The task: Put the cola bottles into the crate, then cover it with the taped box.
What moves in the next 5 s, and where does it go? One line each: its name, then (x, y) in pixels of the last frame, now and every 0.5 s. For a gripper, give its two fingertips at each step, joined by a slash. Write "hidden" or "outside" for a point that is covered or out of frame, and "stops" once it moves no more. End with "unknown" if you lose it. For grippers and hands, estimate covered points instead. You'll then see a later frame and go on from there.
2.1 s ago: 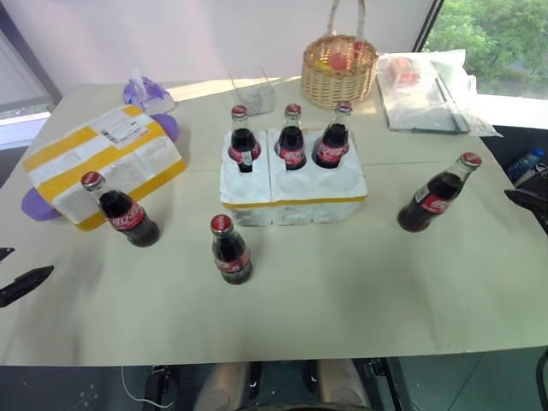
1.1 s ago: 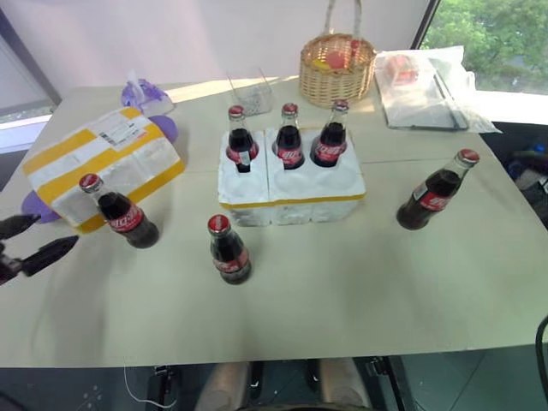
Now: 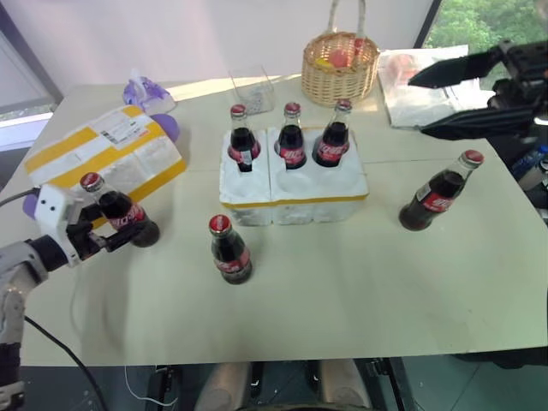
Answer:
glass cola bottle: (122, 212) (125, 177) (145, 138) (224, 131) (245, 159) (245, 173) stops
glass cola bottle: (231, 251) (231, 251) (231, 251) (231, 251) (231, 251) (231, 251) (231, 251) (231, 251) (231, 251) (232, 248) (255, 204)
left gripper: (146, 224)/(116, 204) (160, 195)/(130, 171) (185, 165)/(158, 138) (252, 160)/(236, 134) (263, 183)/(252, 153) (244, 189)/(234, 153) (190, 219)/(186, 177) (168, 233)/(166, 189) (162, 228)/(158, 185) (161, 227)/(156, 184) (167, 225)/(162, 181)
right gripper: (419, 130)/(407, 83) (413, 145)/(403, 98) (406, 155)/(401, 109) (400, 153)/(398, 107) (395, 149)/(396, 104) (373, 152)/(373, 106) (318, 204)/(310, 155) (271, 248)/(267, 202) (244, 262)/(244, 218) (223, 268)/(230, 227) (239, 229)/(250, 198)

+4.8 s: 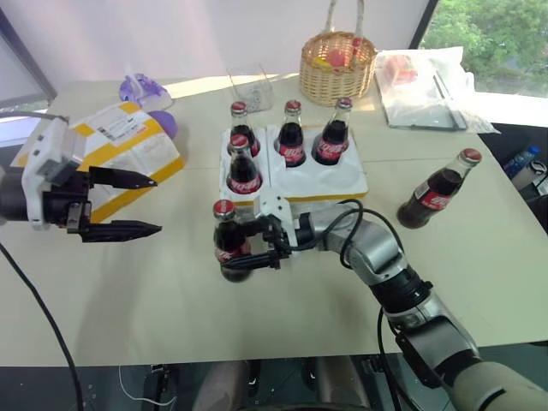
glass cola bottle: (232, 243) (289, 145) (292, 142) (290, 140) (290, 140) (283, 160) (290, 164) (297, 169) (301, 171) stops
left gripper: (163, 229)/(158, 184) (174, 218)/(170, 176) (179, 215)/(174, 172) (186, 213)/(182, 170) (188, 212)/(184, 169) (188, 206)/(182, 164) (197, 207)/(194, 165) (207, 208)/(206, 167) (213, 209)/(213, 168) (213, 209)/(212, 167) (210, 207)/(209, 165)
right gripper: (220, 265)/(228, 231) (266, 174)/(283, 148) (275, 163)/(285, 140) (275, 158)/(285, 135) (274, 158)/(285, 136) (268, 180)/(279, 158) (324, 202)/(343, 181) (381, 224)/(406, 204) (428, 238)/(460, 224) (437, 212)/(470, 204) (424, 200)/(455, 192)

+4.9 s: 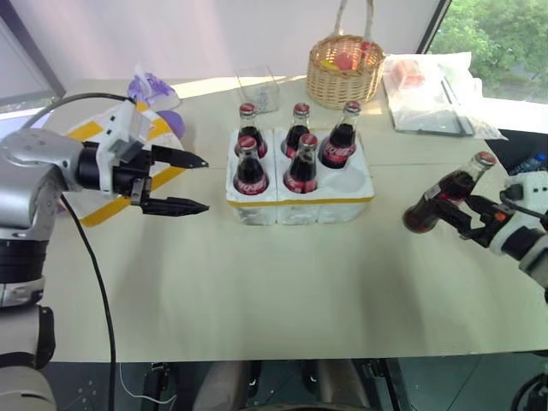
glass cola bottle: (445, 195) (448, 190) (443, 131) (395, 122) (349, 149) (340, 166) (340, 170) (344, 171) stops
left gripper: (210, 207)/(209, 165) (209, 206)/(208, 164) (209, 205)/(207, 163) (206, 203)/(203, 162) (205, 201)/(201, 160) (195, 200)/(188, 159) (126, 216)/(103, 192) (59, 228)/(35, 219) (52, 218)/(34, 206) (61, 206)/(46, 193) (62, 195)/(49, 183)
right gripper: (426, 200)/(457, 193) (415, 196)/(445, 187) (405, 140)/(435, 127) (359, 139)/(384, 125) (321, 172)/(341, 149) (330, 186)/(348, 156) (378, 181)/(392, 144) (400, 187)/(405, 140) (402, 190)/(405, 139) (405, 184)/(410, 133) (406, 185)/(412, 135)

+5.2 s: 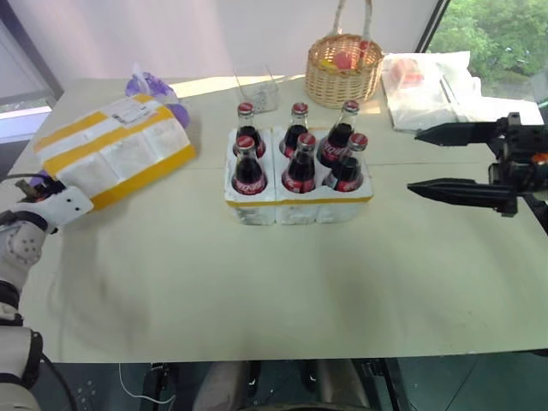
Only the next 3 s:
white foam box with yellow tape: (113, 152) (187, 121) (276, 92) (301, 103) (302, 133) (299, 140) (297, 140)
left gripper: (62, 189)/(49, 178) (111, 150)/(100, 136) (177, 114)/(168, 98) (203, 123)/(197, 108) (198, 139)/(198, 121) (146, 148)/(140, 123) (129, 171)/(122, 142)
right gripper: (407, 187)/(414, 138) (401, 189)/(411, 144) (394, 191)/(406, 147) (393, 191)/(406, 151) (397, 192)/(411, 152) (401, 195)/(416, 155) (403, 197)/(417, 158)

